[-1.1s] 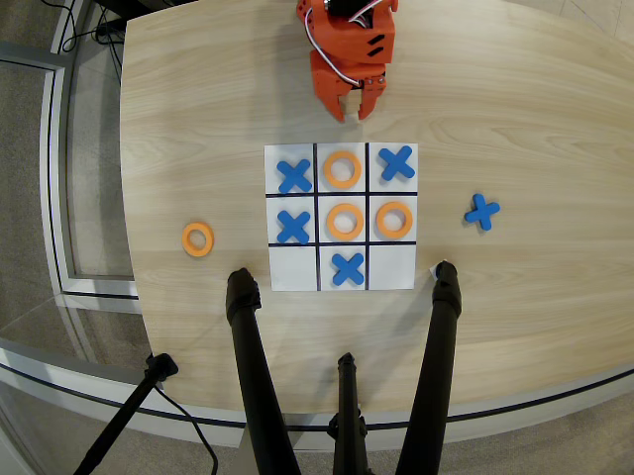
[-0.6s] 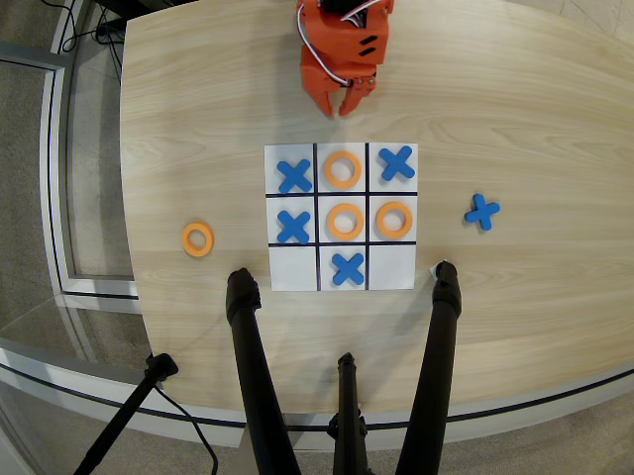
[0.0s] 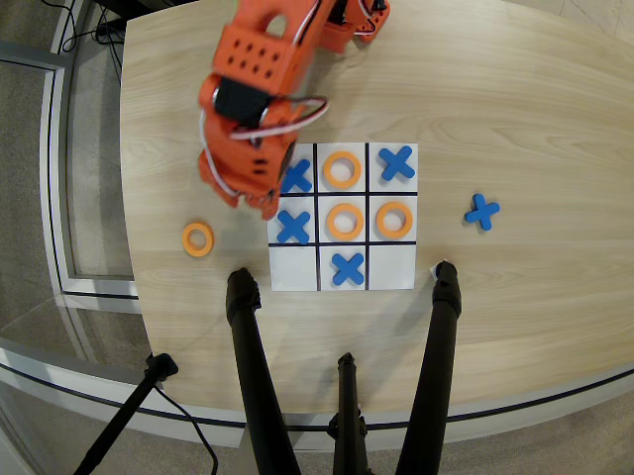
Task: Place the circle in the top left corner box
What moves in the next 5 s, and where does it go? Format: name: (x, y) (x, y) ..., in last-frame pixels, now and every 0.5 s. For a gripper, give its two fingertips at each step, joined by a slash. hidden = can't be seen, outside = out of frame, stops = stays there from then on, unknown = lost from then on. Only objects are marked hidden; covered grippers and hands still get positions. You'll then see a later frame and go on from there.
orange ring: (197, 238) (197, 238) (196, 239) (195, 239) hidden hidden hidden (363, 206) (371, 227) (382, 254) (386, 260)
gripper: (241, 206)/(260, 214) (213, 252)/(230, 261) (191, 252)/(207, 261) (199, 236)/(214, 246) (213, 198)/(228, 209) (228, 184)/(230, 186) (234, 204)/(237, 206) (353, 205)/(356, 205) (396, 243)/(399, 243) (395, 262)/(399, 262) (398, 262)/(401, 262)

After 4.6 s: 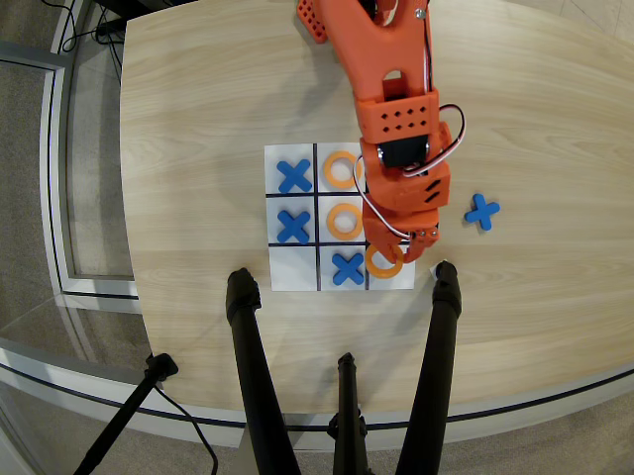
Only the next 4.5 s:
gripper: (395, 262)/(398, 262) (398, 264)/(401, 264) (397, 262)/(400, 262) (401, 262)/(404, 262) (402, 266)/(405, 267) (401, 267)/(410, 267) (387, 253)/(397, 253) (346, 155)/(356, 155) (316, 113)/(317, 113) (246, 31)/(246, 31)

